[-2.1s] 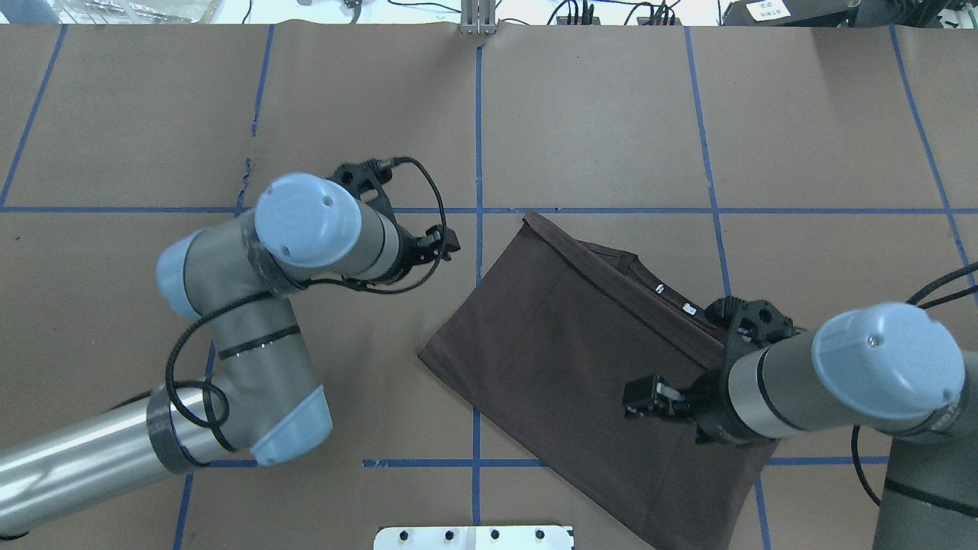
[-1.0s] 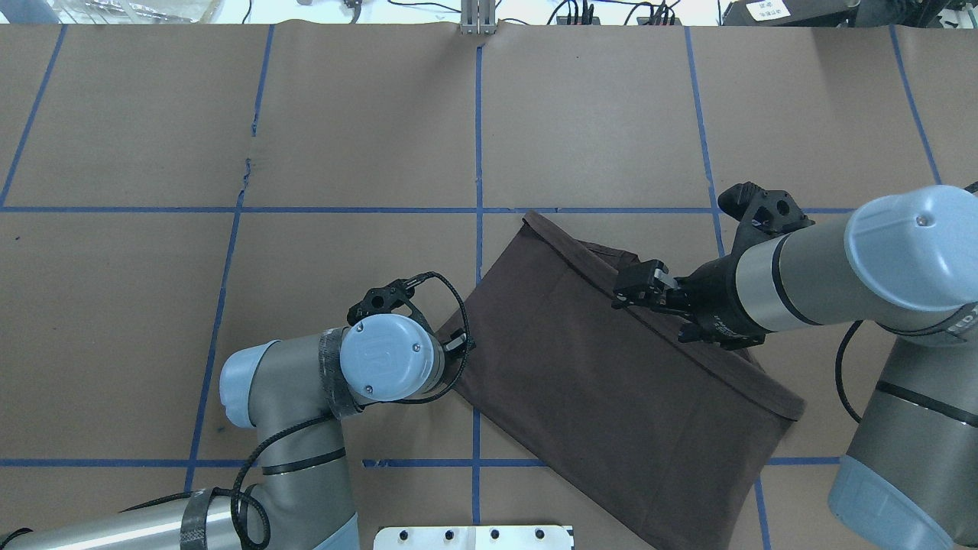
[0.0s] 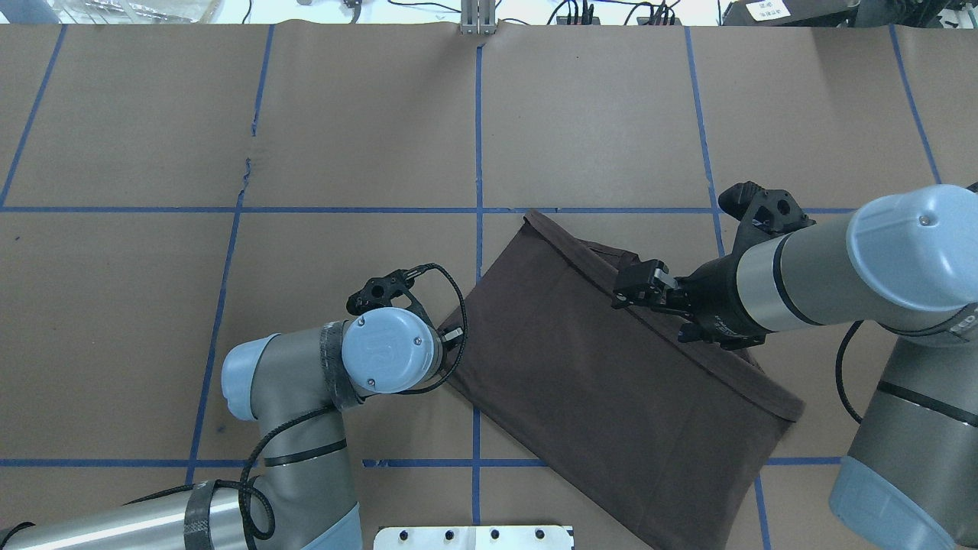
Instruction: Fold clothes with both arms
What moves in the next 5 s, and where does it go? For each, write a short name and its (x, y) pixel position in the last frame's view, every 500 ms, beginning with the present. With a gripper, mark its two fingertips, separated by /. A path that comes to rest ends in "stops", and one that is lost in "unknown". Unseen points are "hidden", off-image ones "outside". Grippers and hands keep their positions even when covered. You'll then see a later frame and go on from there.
dark brown T-shirt: (608, 383) (572, 359) (523, 321) (483, 273) (480, 261) stops
robot's left gripper: (429, 355)/(433, 353) (413, 308)/(414, 307) (366, 226)/(368, 226) (373, 148)/(374, 148) (405, 124)/(407, 123) (366, 91)/(403, 84) (327, 102)/(381, 94) (329, 113)/(391, 103) (327, 124)/(388, 113) stops
robot's right gripper: (616, 302)/(677, 333) (618, 302)/(679, 332) (616, 301)/(677, 332) (615, 301)/(676, 331) (614, 302)/(675, 332) (618, 305)/(679, 332) (586, 305)/(647, 320) (531, 341)/(591, 345) (527, 368)/(586, 369) (539, 377)/(597, 375) (542, 380)/(600, 378)

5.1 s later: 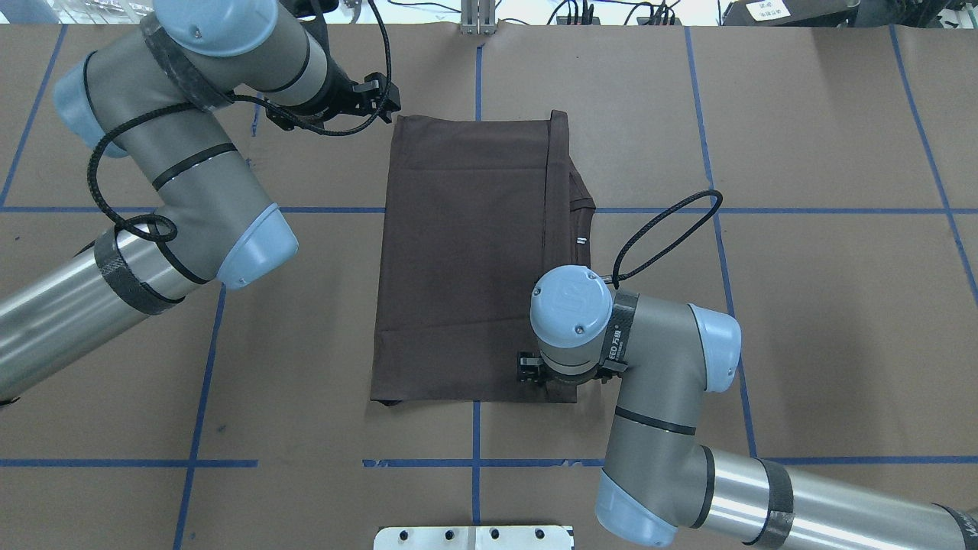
dark brown T-shirt: (480, 260) (480, 260) (480, 260) (480, 260) (481, 260) (481, 260) (481, 260) (481, 260) (481, 260) (490, 261) (516, 273)
robot's right gripper: (543, 380)/(601, 378) (547, 378)/(605, 375) (558, 375)/(616, 372) (584, 375)/(643, 370) (602, 371)/(662, 366) (555, 334)/(616, 329) (539, 335)/(598, 330) (553, 360)/(610, 354) (559, 367)/(617, 360) (580, 361)/(638, 356) (644, 357)/(703, 350)

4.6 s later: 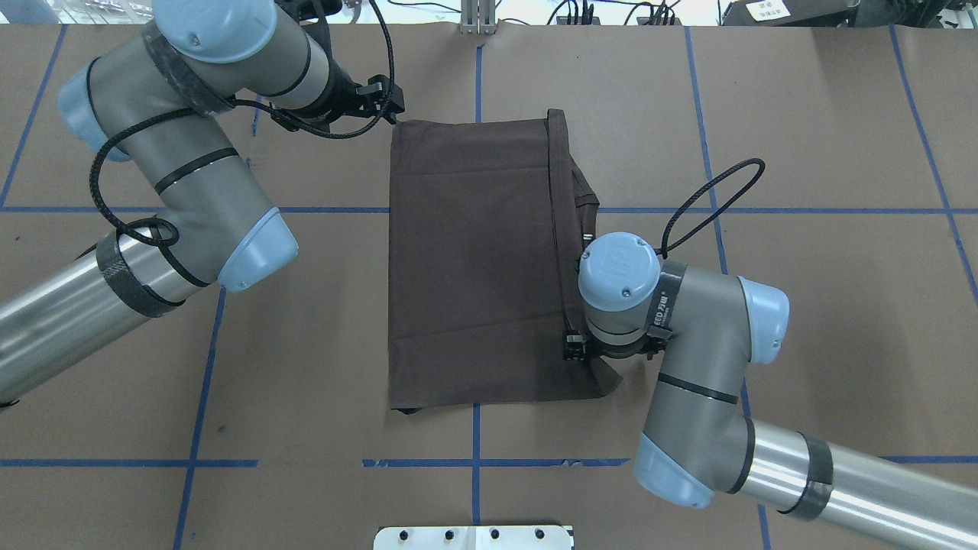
dark brown T-shirt: (492, 261) (521, 275) stops
robot's left gripper: (330, 128)/(391, 118) (330, 129)/(390, 119) (330, 128)/(390, 119) (330, 128)/(390, 118) (331, 128)/(392, 118) (333, 126)/(394, 116) (334, 124)/(396, 114) (335, 124)/(397, 113) (335, 124)/(397, 113) (332, 194)/(391, 178) (397, 372)/(451, 343)
robot's right gripper: (589, 361)/(647, 355) (649, 354)/(709, 346) (662, 319)/(722, 310) (602, 272)/(661, 264) (600, 273)/(656, 264) (607, 279)/(662, 268) (608, 287)/(662, 275) (614, 287)/(669, 276) (653, 258)/(708, 245) (644, 224)/(704, 215) (622, 221)/(685, 218)

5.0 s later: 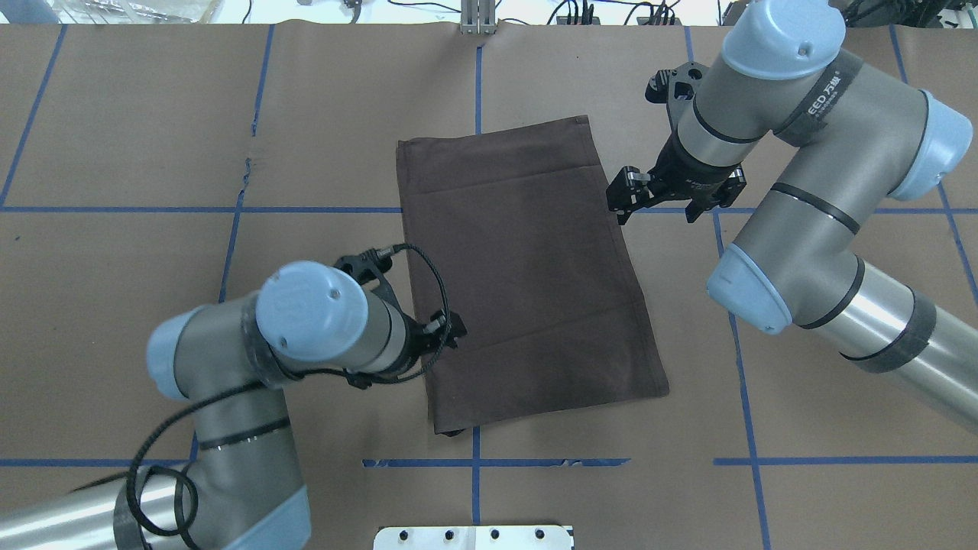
robot's left gripper: (397, 372)/(451, 343) (415, 432)/(464, 401) (427, 430)/(462, 408) (447, 419)/(448, 418) (430, 404)/(431, 403) (410, 390)/(411, 389) stops
robot's right gripper: (622, 221)/(685, 218) (620, 221)/(683, 220) (619, 221)/(683, 220) (620, 220)/(683, 219) (605, 237)/(668, 245) (560, 304)/(616, 333) (559, 362)/(608, 400) (562, 378)/(610, 416) (568, 386)/(616, 422) stops

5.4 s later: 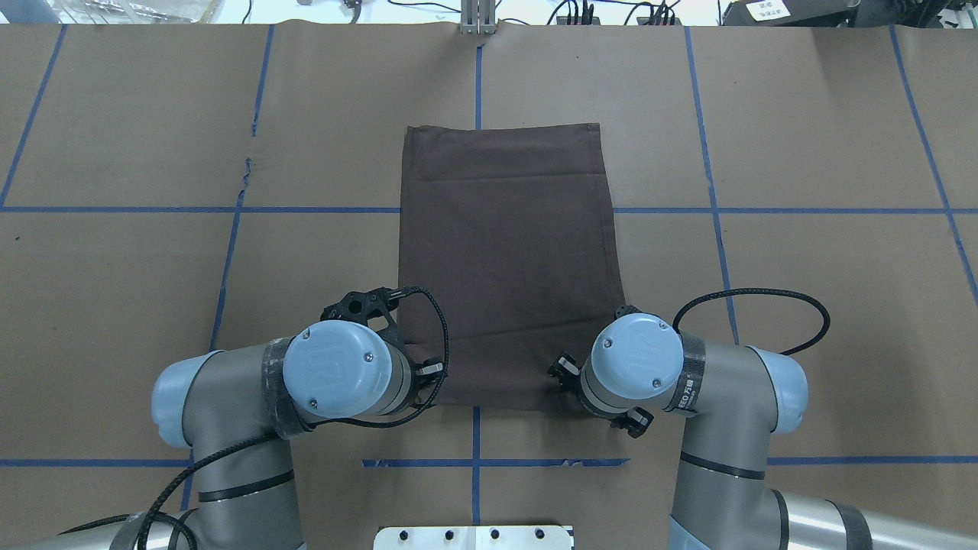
dark brown T-shirt: (509, 270) (509, 270) (509, 270) (509, 270) (509, 270) (509, 270) (509, 270) (495, 285) (471, 327) (468, 318) (468, 289)
robot's left gripper: (410, 388)/(411, 388) (410, 388)/(411, 387) (409, 386)/(411, 385) (409, 385)/(411, 385) (409, 386)/(410, 385) (409, 386)/(410, 385) (410, 385)/(411, 385) (397, 397)/(398, 397) (377, 459)/(378, 459) (369, 423)/(371, 423) (373, 304)/(374, 304)
robot's right gripper: (569, 388)/(614, 421) (567, 388)/(612, 421) (569, 390)/(607, 419) (569, 389)/(603, 415) (571, 390)/(592, 406) (576, 391)/(577, 392) (574, 389)/(575, 389) (568, 391)/(569, 392) (552, 416)/(553, 417) (548, 392)/(549, 392) (539, 294)/(540, 294)

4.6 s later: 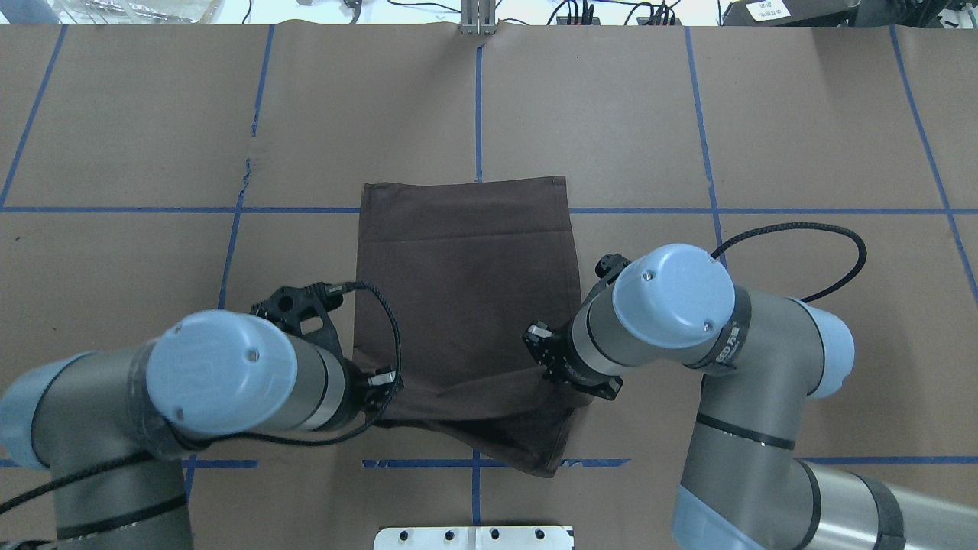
dark brown T-shirt: (468, 316) (468, 283) (464, 266) (455, 248) (449, 235) (449, 235) (449, 235) (449, 235) (449, 235) (449, 235) (458, 230)
robot's left gripper: (370, 403)/(371, 402) (371, 289)/(372, 288) (362, 240)/(363, 239) (366, 201)/(368, 200) (321, 141)/(350, 132) (310, 124)/(363, 110) (295, 128)/(350, 113) (290, 131)/(346, 116) (286, 127)/(342, 111) (282, 122)/(337, 106) (283, 120)/(339, 104)
robot's right gripper: (549, 375)/(550, 376) (535, 281)/(535, 282) (516, 237)/(517, 238) (516, 207)/(517, 208) (533, 141)/(557, 151) (508, 131)/(560, 148) (465, 213)/(521, 221) (459, 268)/(511, 264) (469, 283)/(489, 280) (476, 285)/(476, 285) (494, 235)/(494, 235)

